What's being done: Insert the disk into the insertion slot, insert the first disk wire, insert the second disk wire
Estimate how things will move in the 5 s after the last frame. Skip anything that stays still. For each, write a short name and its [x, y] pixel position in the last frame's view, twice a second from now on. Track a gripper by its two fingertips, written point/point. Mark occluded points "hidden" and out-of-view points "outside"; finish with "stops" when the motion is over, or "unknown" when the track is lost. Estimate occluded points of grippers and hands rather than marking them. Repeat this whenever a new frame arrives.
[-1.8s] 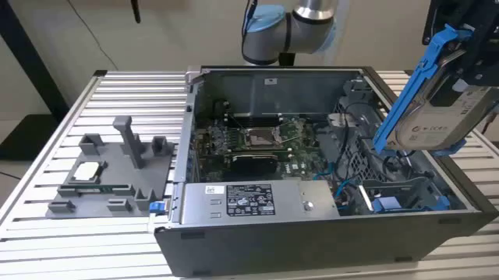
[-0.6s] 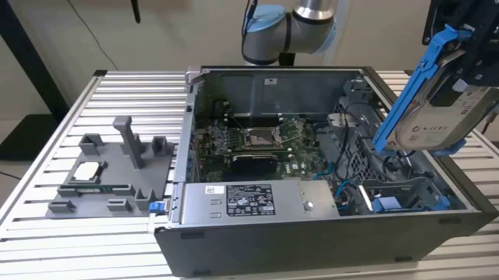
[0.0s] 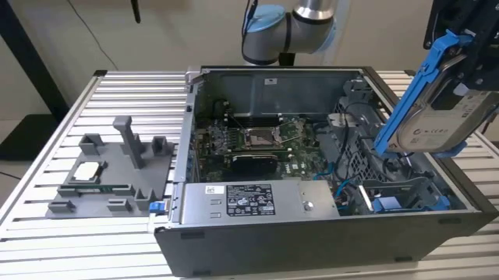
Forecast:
hard disk in blue caddy: [446, 103] [445, 109] [445, 114] [444, 117] [444, 123] [443, 130] [441, 136] [440, 140] [438, 143] [435, 145] [433, 148]
gripper: [428, 95]/[440, 107] [428, 99]/[440, 112] [427, 104]/[439, 116] [426, 108]/[438, 121] [426, 115]/[438, 127] [428, 121]/[440, 134] [426, 125]/[438, 139] [425, 130]/[437, 144] [422, 135]/[434, 148] [420, 138]/[431, 152] [418, 140]/[429, 154]

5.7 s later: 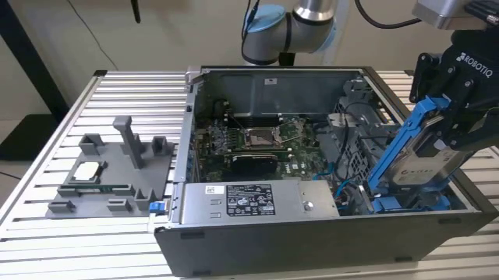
hard disk in blue caddy: [430, 151] [428, 153] [426, 155] [424, 157] [421, 160] [418, 163] [416, 166] [410, 173] [404, 182] [397, 191] [390, 200]
gripper: [415, 141]/[426, 154] [412, 142]/[423, 156] [413, 144]/[423, 158] [411, 147]/[422, 160] [409, 150]/[419, 163] [406, 154]/[416, 167] [402, 158]/[411, 171] [398, 162]/[407, 175] [396, 166]/[404, 178] [395, 164]/[406, 181] [397, 156]/[412, 177]

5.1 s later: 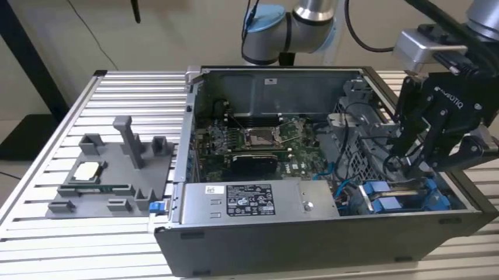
gripper: [399, 153]/[413, 174] [402, 144]/[418, 165] [399, 139]/[413, 159] [395, 134]/[408, 153] [392, 132]/[406, 151] [390, 131]/[402, 150] [390, 129]/[401, 147] [392, 127]/[404, 146] [391, 128]/[402, 146] [391, 131]/[399, 145] [392, 134]/[397, 143]

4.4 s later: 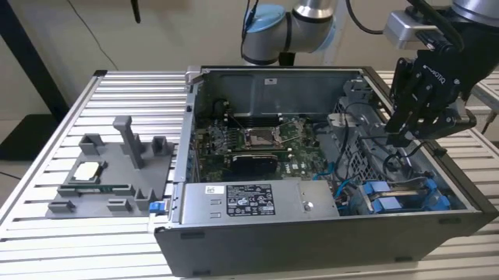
gripper: [391, 131]/[400, 145] [391, 132]/[398, 145] [393, 136]/[396, 142] [394, 137]/[396, 141] [400, 138]/[403, 143] [406, 141]/[409, 146] [410, 147]/[413, 151] [412, 151]/[415, 156] [412, 152]/[415, 157] [412, 153]/[415, 158] [411, 157]/[415, 162]

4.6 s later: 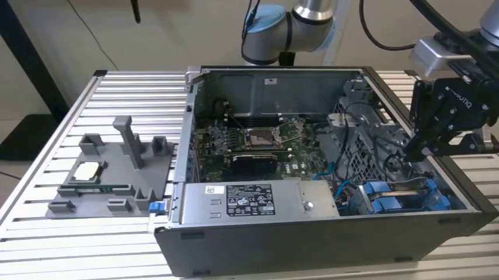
gripper: [412, 154]/[415, 159] [411, 157]/[414, 162] [411, 159]/[414, 164] [411, 159]/[414, 164] [411, 161]/[414, 166] [413, 164]/[416, 169] [414, 167]/[417, 171] [415, 169]/[419, 174] [418, 175]/[421, 180] stops

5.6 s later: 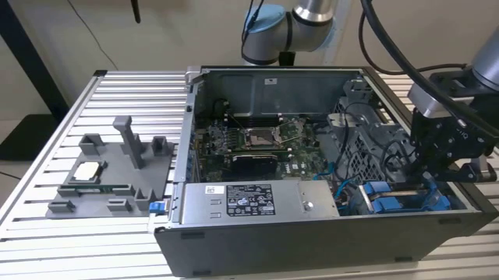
gripper: [414, 175]/[418, 180] [415, 175]/[418, 180] [415, 176]/[418, 181] [414, 176]/[418, 181] [413, 178]/[416, 183] [412, 178]/[416, 184] [414, 173]/[420, 183] [418, 168]/[424, 177] [423, 163]/[430, 172] [426, 159]/[433, 168] [427, 154]/[433, 163]

